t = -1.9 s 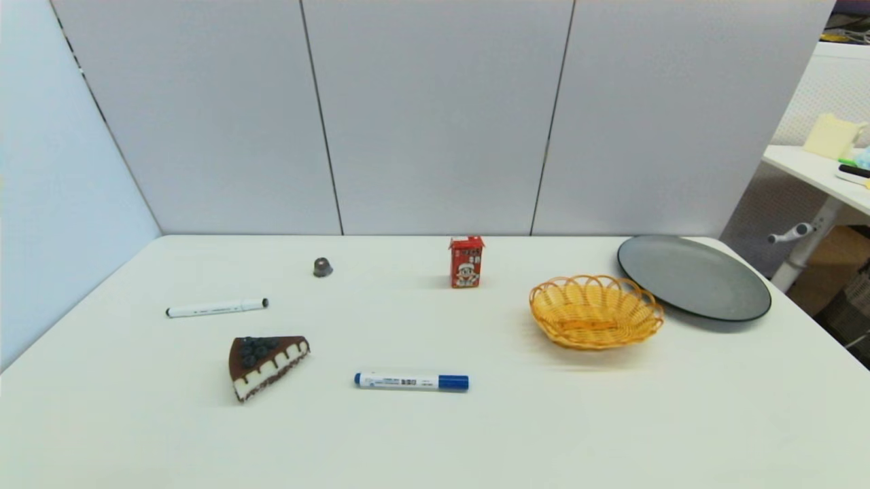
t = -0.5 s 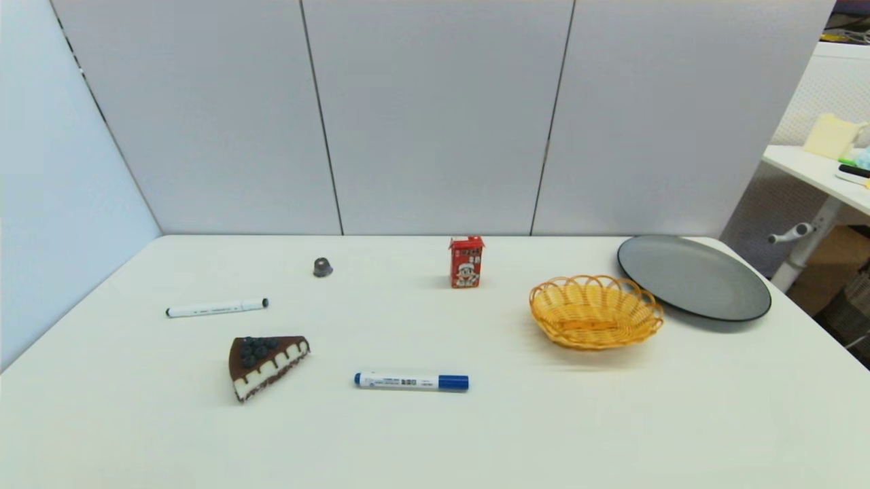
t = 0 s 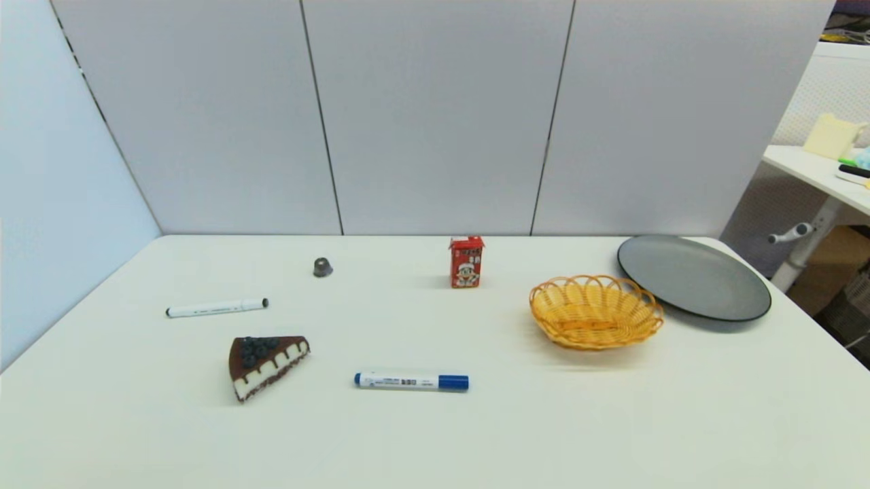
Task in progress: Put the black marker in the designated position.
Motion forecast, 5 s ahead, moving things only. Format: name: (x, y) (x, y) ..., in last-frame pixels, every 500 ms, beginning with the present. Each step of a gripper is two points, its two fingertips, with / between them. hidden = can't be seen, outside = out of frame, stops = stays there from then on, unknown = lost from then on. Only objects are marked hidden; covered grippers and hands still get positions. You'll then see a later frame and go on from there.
robot's left gripper: outside outside/(34, 469) outside/(86, 303) (102, 229)/(168, 265) (171, 260)/(198, 297) (195, 258)/(217, 291) (198, 266)/(215, 300) (203, 273)/(216, 309) (206, 284)/(219, 318) stops

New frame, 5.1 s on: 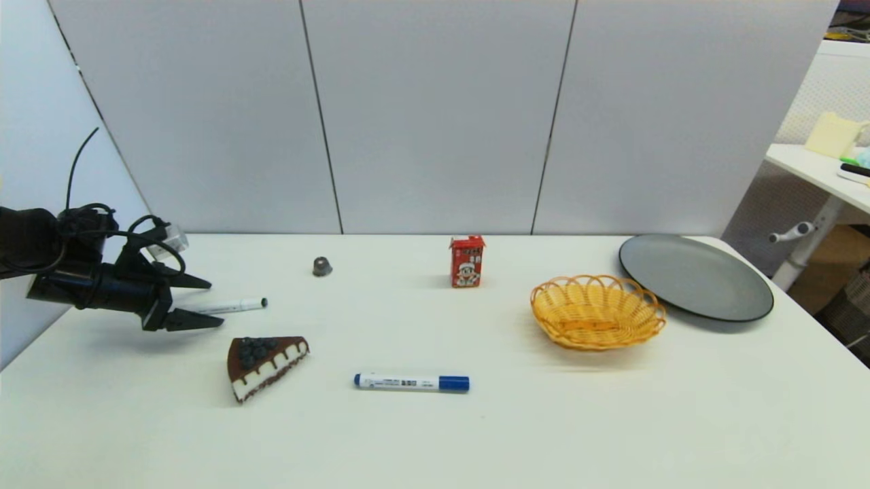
white marker with black ends: (217, 308) (217, 308) (217, 308) (217, 306) (215, 301) (225, 293) (281, 277) (354, 268) (494, 285) (606, 319) (643, 378)
robot's left gripper: (209, 290)/(221, 323) (208, 287)/(219, 322) (208, 288)/(220, 323) (211, 295)/(219, 318) (215, 306)/(216, 310) (209, 291)/(210, 295) (229, 261)/(230, 266) (345, 269)/(345, 276) (485, 279)/(488, 287) (595, 313)/(600, 321) (615, 365)/(619, 374)

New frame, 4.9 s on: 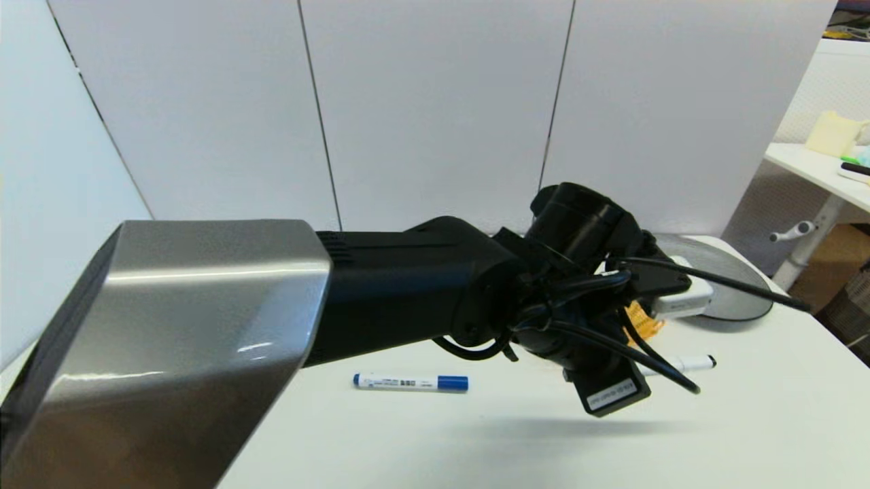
white marker with black ends: (647, 369) (633, 399) (627, 412) (620, 414) stops
robot's left gripper: (616, 356)/(621, 365) (608, 384)/(612, 393) (604, 393)/(608, 402) (598, 377)/(616, 414) (588, 342)/(621, 407) (439, 281)/(475, 355) (230, 259)/(280, 313) (68, 271)/(158, 311) outside/(79, 401) outside outside

